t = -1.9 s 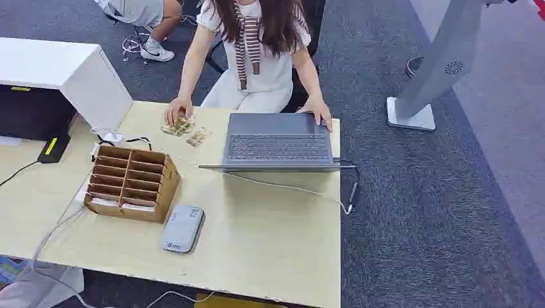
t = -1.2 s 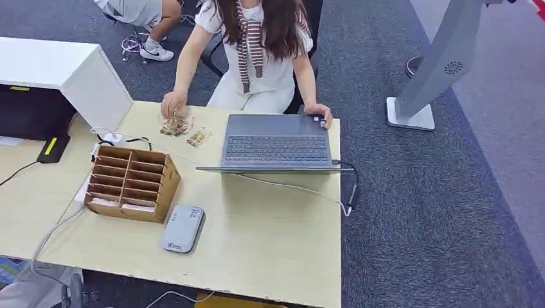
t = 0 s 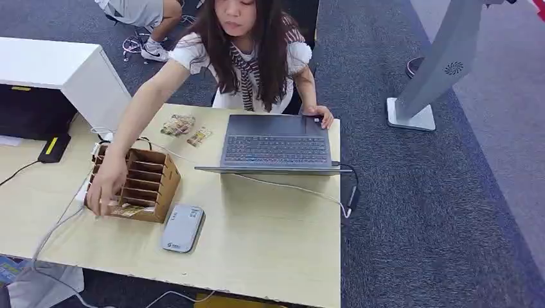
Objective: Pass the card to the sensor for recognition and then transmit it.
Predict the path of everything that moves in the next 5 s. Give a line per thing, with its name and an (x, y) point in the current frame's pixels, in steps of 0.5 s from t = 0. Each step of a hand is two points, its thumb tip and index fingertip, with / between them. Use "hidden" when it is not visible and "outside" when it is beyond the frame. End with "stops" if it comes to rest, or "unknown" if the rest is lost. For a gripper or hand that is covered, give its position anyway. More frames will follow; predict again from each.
yellow patterned card: (181, 125) (181, 125) (177, 126) (183, 91) (223, 102) (223, 118) (223, 122) (224, 114) (223, 109) hidden (211, 138)
robot hand: outside (102, 143)/(41, 127) (122, 140)/(59, 115) (218, 129)/(208, 76) (238, 127)/(239, 69) (238, 120)/(229, 73) (238, 120)/(227, 74) (232, 119)/(233, 88) (233, 108)/(235, 99) (240, 103)/(242, 98) (222, 129)/(225, 123)
human hand on the left: (114, 200)/(104, 214) (189, 117)/(176, 128) (181, 117)/(174, 124) (185, 84)/(178, 97) (221, 96)/(213, 103) (223, 111)/(214, 116) (225, 114)/(214, 118) (235, 108)/(221, 113) (230, 108)/(218, 114) (221, 120)/(212, 128) (220, 139)/(207, 153)
human hand on the right: (305, 113)/(324, 126) (305, 113)/(323, 126) (307, 113)/(323, 126) (314, 115)/(323, 126) (321, 119)/(328, 128) stops

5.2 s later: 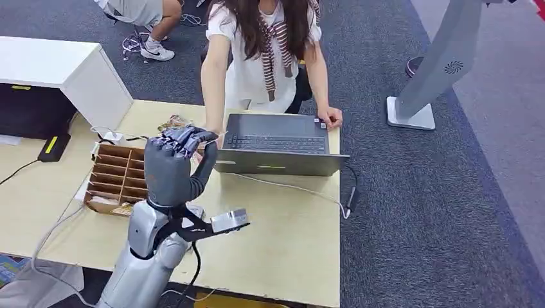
yellow patterned card: (211, 138) (181, 186) (164, 200) (163, 205) hidden hidden (190, 157) hidden hidden (197, 109) (197, 127)
robot hand: (213, 143)/(216, 135) (190, 189)/(194, 183) (168, 202)/(169, 197) (171, 210)/(174, 205) (177, 208)/(180, 203) (190, 178)/(194, 172) (199, 134)/(203, 128) (200, 72)/(203, 65) (192, 65)/(193, 57) (203, 88)/(191, 30) (202, 150)/(189, 103)
human hand on the left: (220, 146)/(204, 163) (221, 130)/(210, 144) (237, 121)/(226, 139) (234, 131)/(222, 144) (238, 143)/(222, 161) (219, 119)/(204, 136) (207, 97)/(194, 110) (208, 76)/(195, 81) (200, 75)/(190, 77) (205, 106)/(196, 111) (204, 109)/(196, 109)
human hand on the right: (323, 119)/(329, 127) (323, 118)/(330, 127) (327, 118)/(332, 126) (326, 119)/(336, 130) (327, 120)/(339, 134) (329, 118)/(341, 131) (330, 117)/(342, 129) outside outside outside outside

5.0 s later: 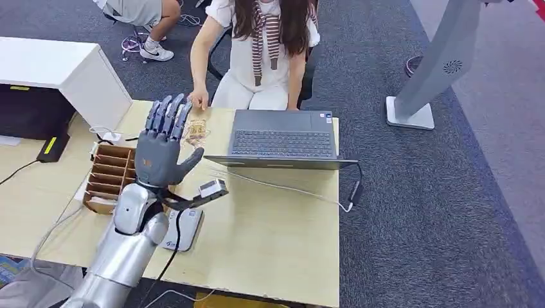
yellow patterned card: hidden (172, 126) (182, 125) (192, 126) (195, 125) (194, 123) stops
robot hand: (202, 150)/(189, 103) (186, 193)/(174, 154) (167, 212)/(152, 171) (158, 217)/(143, 174) (150, 218)/(133, 175) (142, 219)/(121, 177) (134, 220)/(109, 180) (131, 219)/(108, 179) (128, 219)/(106, 178) (131, 219)/(114, 178) (135, 220)/(122, 179)
human hand on the left: (204, 109)/(196, 109) (201, 118)/(184, 128) (207, 121)/(186, 134) (209, 124)/(188, 133) (209, 125)/(188, 131) (204, 120)/(185, 126) (200, 115)/(183, 120) (199, 114)/(186, 123) (198, 113)/(189, 125) stops
bystander's hand: outside outside outside outside outside outside (113, 37)/(109, 44) (124, 37)/(120, 43) (135, 36)/(130, 42) (138, 36)/(134, 42) (141, 35)/(137, 42)

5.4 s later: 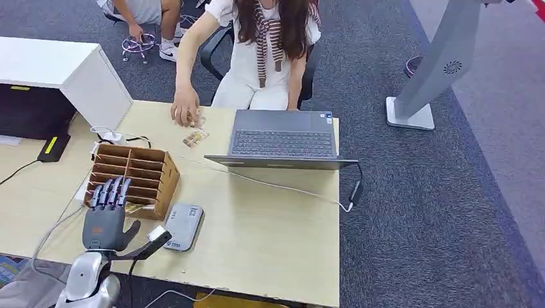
yellow patterned card: (194, 120) (198, 118) (205, 113) (202, 116) (199, 120) (198, 126) (192, 122) stops
yellow patterned card: (193, 119) (197, 118) (204, 113) (201, 116) (198, 120) (198, 126) (192, 122) stops
yellow patterned card: (196, 137) (196, 137) (196, 137) (196, 137) (196, 136) (196, 128) (192, 123) stops
robot hand: (138, 221)/(129, 180) (140, 219)/(131, 177) (142, 217)/(134, 174) (141, 216)/(131, 173) (140, 215)/(128, 172) (140, 214)/(128, 171) (141, 212)/(128, 169) (143, 211)/(130, 169) (143, 210)/(129, 169) (142, 210)/(125, 168) (139, 206)/(129, 180)
human hand on the left: (198, 115)/(194, 125) (202, 112)/(198, 123) (210, 105)/(203, 118) (204, 110)/(197, 120) (200, 115)/(193, 124) (201, 123)/(194, 133) (198, 115)/(183, 127) (192, 109)/(182, 122) stops

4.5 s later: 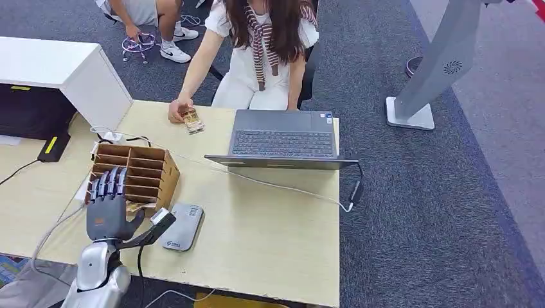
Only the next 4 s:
yellow patterned card: (130, 208) (133, 203) (139, 196) (142, 191) (152, 170) (161, 108) (182, 74) (210, 59) hidden
robot hand: (142, 210)/(125, 168) (139, 206)/(129, 180) (136, 195)/(134, 189) (140, 190)/(138, 183) (147, 169)/(143, 161) (153, 106)/(151, 96) (174, 71)/(173, 62) (204, 57)/(205, 48) (213, 79)/(200, 28)
human hand on the left: (192, 109)/(182, 122) (192, 109)/(182, 122) (192, 109)/(182, 122) (186, 106)/(178, 121) (165, 92)/(165, 103) (162, 77)/(169, 107) (182, 67)/(187, 95) (216, 61)/(212, 74) (189, 43)/(180, 53)

